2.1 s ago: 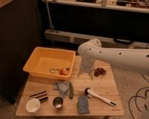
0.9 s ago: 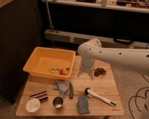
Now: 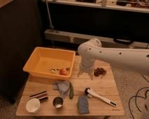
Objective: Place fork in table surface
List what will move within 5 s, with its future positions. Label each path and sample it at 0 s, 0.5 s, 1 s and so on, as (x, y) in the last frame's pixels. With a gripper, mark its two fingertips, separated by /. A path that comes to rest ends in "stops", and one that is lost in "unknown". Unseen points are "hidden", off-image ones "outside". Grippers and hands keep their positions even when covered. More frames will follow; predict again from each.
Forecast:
robot's right gripper: (78, 75)/(92, 78) (75, 66)/(89, 65) (66, 57)/(77, 52) (65, 56)/(74, 50) (66, 59)/(70, 50) (64, 63)/(66, 54) (63, 66)/(66, 57) (65, 68)/(67, 60) (66, 71)/(67, 62) stops

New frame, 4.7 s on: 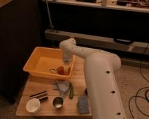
red apple: (61, 70) (61, 71) (61, 71) (61, 71) (61, 71) (61, 71) (61, 71) (62, 71) (62, 71) (62, 71) (64, 72)
robot's right gripper: (65, 72)/(66, 64) (65, 69)/(67, 61) (66, 66)/(68, 58) (68, 68)/(69, 60) (67, 71)/(69, 62) (66, 72)/(68, 64) (66, 74)/(68, 65) (67, 73)/(68, 65) (67, 73)/(68, 65) (67, 73)/(68, 66) (67, 70)/(67, 68)

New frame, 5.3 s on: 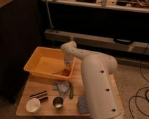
metal fork: (61, 71) (61, 71) (61, 71) (57, 63) (55, 55) (59, 47) (69, 45) (81, 45) (82, 48) (93, 60) (96, 74)
red apple: (65, 73) (64, 73) (62, 73) stops
robot's right gripper: (67, 70)/(67, 69) (67, 70)/(67, 69) (67, 69)/(67, 69) (65, 63)/(65, 62) (62, 52)/(63, 52) (68, 44)/(68, 43) (80, 43)/(80, 42) (92, 45)/(92, 45) (91, 47)/(92, 46) (103, 61)/(104, 60) (109, 75)/(109, 75)

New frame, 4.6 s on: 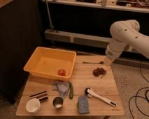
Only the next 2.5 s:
metal fork: (95, 63) (96, 76) (93, 85) (91, 88) (94, 87) (97, 88)
robot's right gripper: (106, 64)/(107, 63) (107, 78)/(108, 78) (102, 87)/(102, 86) (100, 90)/(102, 88) (98, 90)/(106, 86) (103, 85)/(113, 81)

